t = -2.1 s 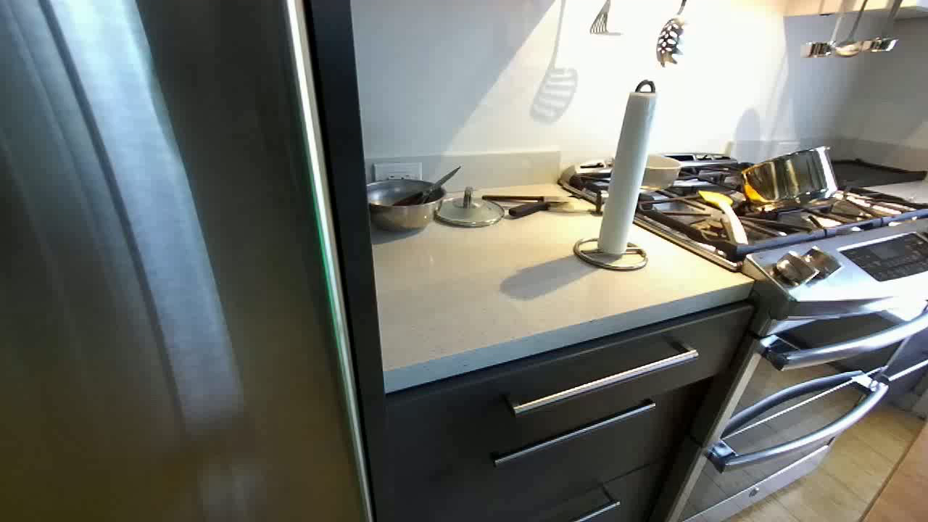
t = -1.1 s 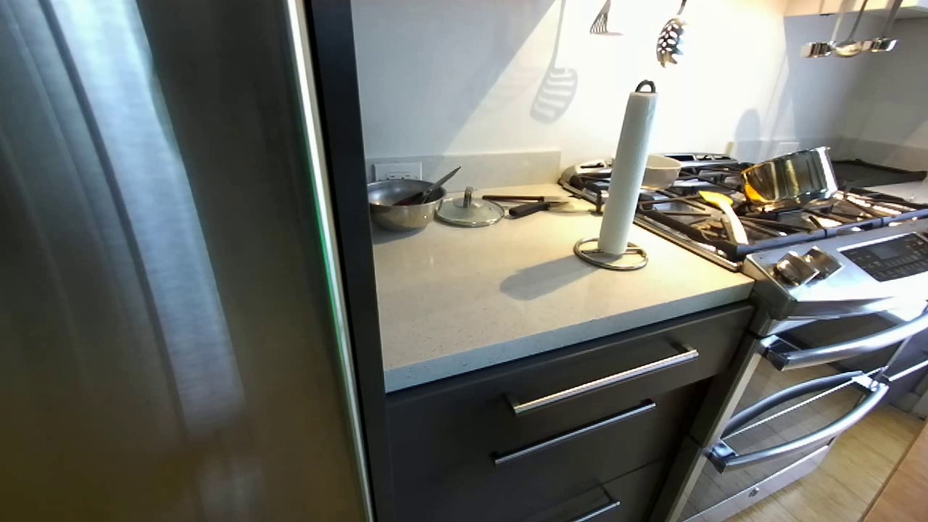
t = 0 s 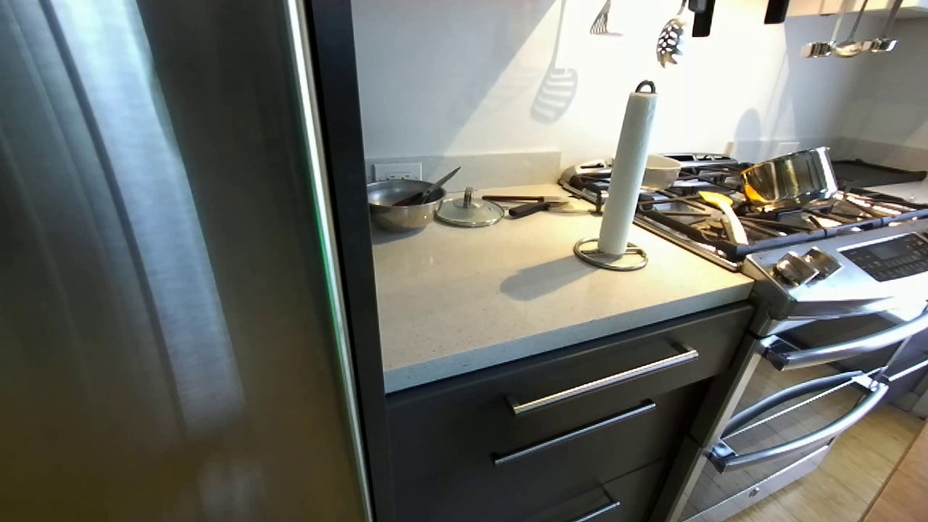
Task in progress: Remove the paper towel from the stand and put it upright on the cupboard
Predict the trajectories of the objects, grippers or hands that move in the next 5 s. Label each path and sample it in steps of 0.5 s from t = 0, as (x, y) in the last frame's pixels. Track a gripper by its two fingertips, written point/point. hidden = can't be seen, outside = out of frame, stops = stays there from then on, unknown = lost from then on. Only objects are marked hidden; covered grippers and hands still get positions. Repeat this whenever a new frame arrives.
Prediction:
white paper towel roll: (626, 174) (626, 174) (626, 174) (626, 174) (626, 174) (626, 174) (625, 171) (624, 168) (624, 163) (624, 153) (628, 136)
gripper: (772, 23)/(705, 37) (731, 56)/(674, 62) (697, 86)/(648, 86) (674, 92)/(634, 94) (662, 96)/(628, 100) (662, 103)/(633, 107) (651, 109)/(637, 111) (644, 104)/(640, 105) (643, 102)/(637, 103) (643, 87)/(636, 89) (649, 69)/(643, 70)

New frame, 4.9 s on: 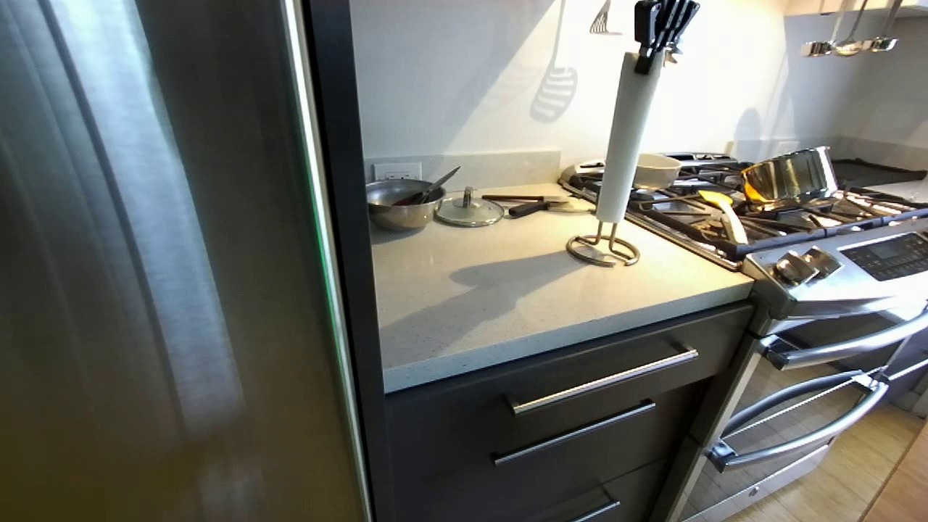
white paper towel roll: (628, 138) (632, 121) (644, 94) (656, 65) (668, 23) (675, 0) (669, 0) (648, 2) (631, 29) (615, 61) (610, 110)
gripper: (647, 72)/(642, 73) (653, 52)/(648, 53) (665, 19)/(660, 21) outside outside outside outside outside outside outside (624, 21)/(623, 21)

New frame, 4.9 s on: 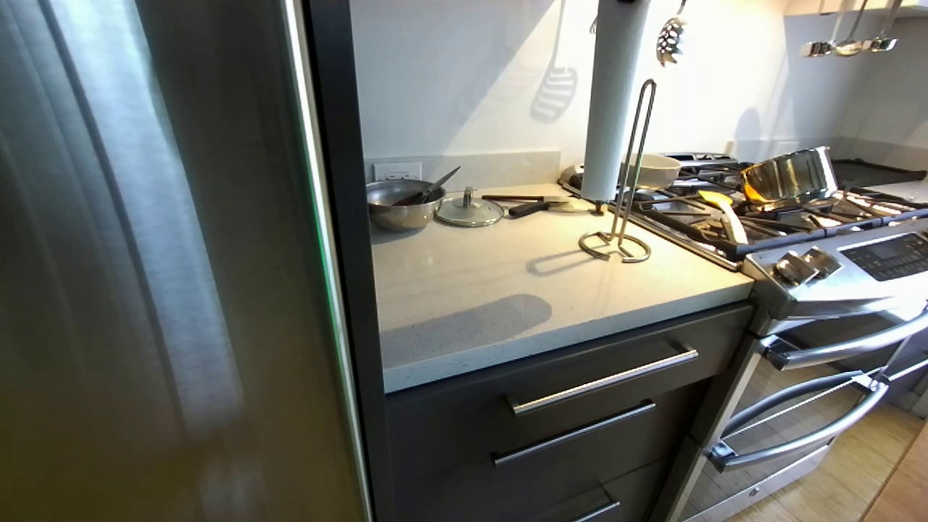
white paper towel roll: (612, 97) (604, 145) (599, 161) (595, 176) (589, 181) (574, 189) (532, 212) (538, 218) (544, 224) stops
gripper: (629, 2)/(627, 3) (614, 63)/(612, 64) (605, 98)/(603, 99) (602, 105)/(599, 106) (609, 93)/(591, 102) (620, 76)/(589, 91) (619, 77)/(588, 92) (621, 78)/(589, 92) (625, 123)/(594, 134) (624, 125)/(593, 136) (588, 136)/(551, 144)

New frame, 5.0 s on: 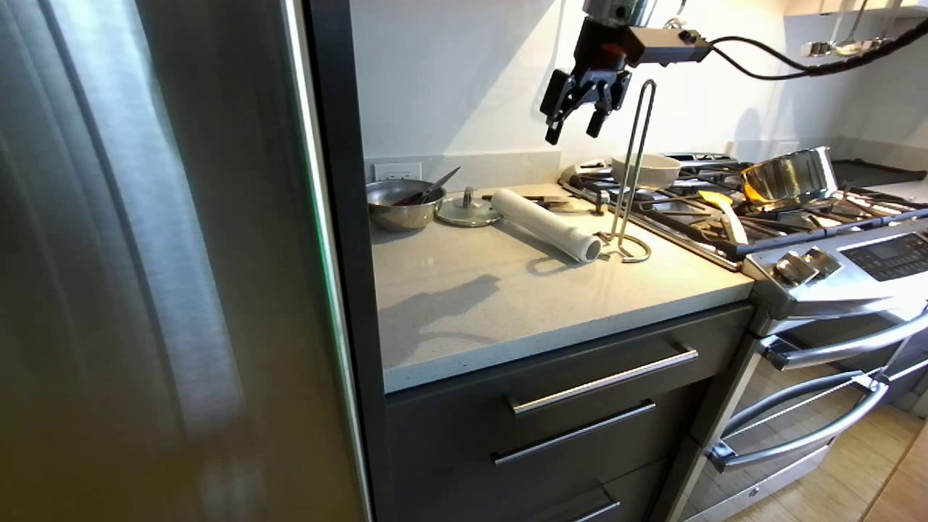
white paper towel roll: (545, 225) (545, 225) (545, 225) (545, 225) (545, 225) (545, 225) (544, 225) (538, 208) (534, 188) (530, 167) (534, 161)
gripper: (588, 136)/(551, 144) (572, 162)/(535, 171) (590, 188)/(559, 201) (600, 219)/(573, 235) (604, 231)/(579, 249) (600, 236)/(572, 255) (593, 243)/(574, 254) (576, 225)/(573, 226) (563, 180)/(560, 179) (555, 157)/(552, 156) (561, 150)/(557, 148)

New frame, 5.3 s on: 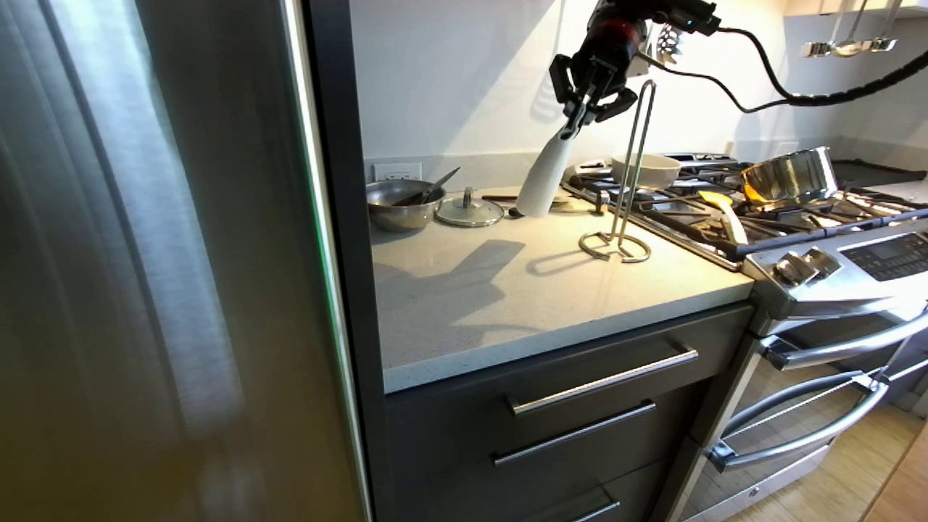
white paper towel roll: (545, 171) (544, 171) (546, 170) (543, 169) (534, 163) (524, 158) (509, 161) (504, 160) (499, 160) (498, 165) (506, 180)
gripper: (575, 137)/(571, 135) (573, 134)/(569, 132) (574, 117)/(570, 115) (562, 110)/(558, 108) (542, 98)/(539, 96) (526, 84)/(523, 83) (507, 84)/(504, 84) (498, 78)/(496, 77) (495, 81)/(493, 80) (494, 84)/(492, 83) (508, 103)/(506, 102)

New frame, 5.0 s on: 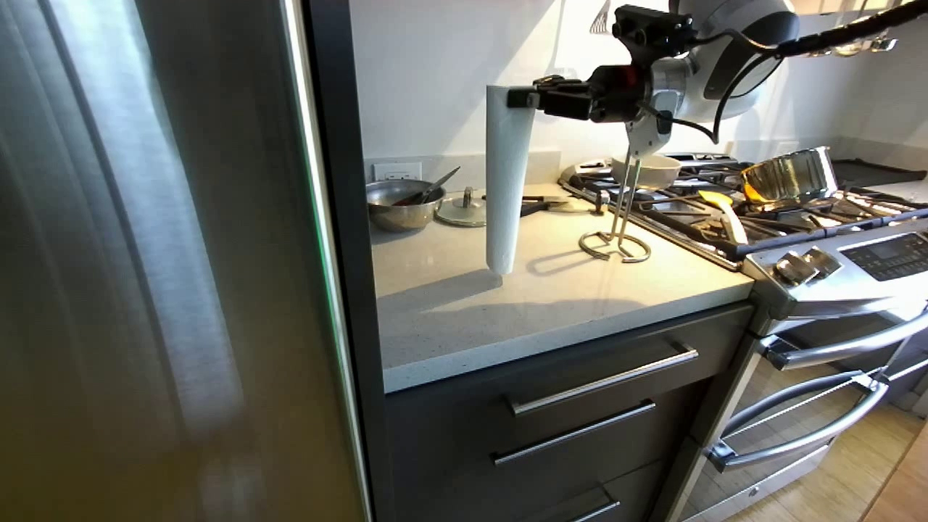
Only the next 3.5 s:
white paper towel roll: (506, 180) (513, 187) (519, 191) stops
gripper: (508, 103)/(506, 102) (514, 111)/(512, 109) (524, 120)/(514, 110) (544, 135)/(526, 115) (565, 135)/(541, 113) (586, 116)/(553, 93) (613, 100)/(570, 75) (654, 43)/(598, 21)

